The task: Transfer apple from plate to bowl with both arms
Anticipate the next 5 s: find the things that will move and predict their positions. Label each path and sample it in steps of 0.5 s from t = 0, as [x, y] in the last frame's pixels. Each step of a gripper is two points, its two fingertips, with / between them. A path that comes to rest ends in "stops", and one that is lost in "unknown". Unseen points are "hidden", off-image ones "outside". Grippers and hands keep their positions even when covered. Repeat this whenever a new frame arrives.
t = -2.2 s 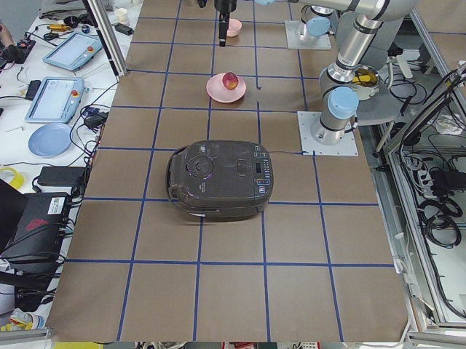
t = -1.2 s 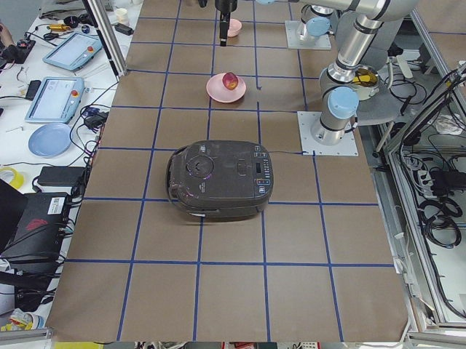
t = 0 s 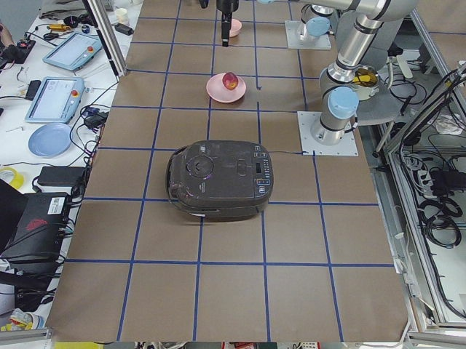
red apple: [230, 81] [230, 81] [230, 81] [230, 81] [230, 80] [227, 77] [223, 75] [220, 71] [209, 63] stops
robot's left gripper: [225, 48]/[226, 34] [224, 50]/[225, 36] [222, 49]/[220, 36] [223, 64]/[219, 52] [233, 81]/[225, 70] [234, 88]/[227, 77] [231, 88]/[226, 80] [222, 80]/[218, 71] [210, 72]/[209, 62] [208, 69]/[208, 59] [207, 69]/[208, 59]
robot's right gripper: outside outside outside outside outside [226, 0]/outside [231, 16]/[235, 8] [234, 26]/[236, 20] [231, 30]/[234, 24] [233, 30]/[233, 29] [230, 31]/[230, 30]

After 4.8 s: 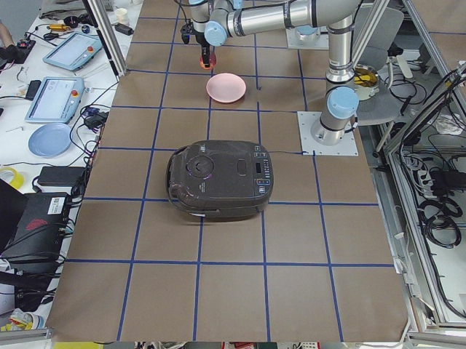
red apple: [208, 60] [209, 59] [211, 57] [217, 51] [223, 46] [229, 40] [237, 46] [234, 50] stops
robot's left gripper: [207, 69]/[208, 59] [208, 69]/[208, 59] [212, 65]/[211, 56] [219, 60]/[216, 51] [224, 52]/[221, 43] [233, 50]/[230, 41] [238, 54]/[235, 46] [237, 59]/[234, 51] [229, 56]/[227, 45] [222, 41]/[221, 28] [222, 32]/[224, 18]
robot's right gripper: [231, 29]/[231, 28] [232, 41]/[232, 41] [237, 53]/[237, 52] [234, 54]/[235, 52] [225, 39]/[228, 32] [223, 11]/[226, 3] [223, 2]/outside outside outside outside outside

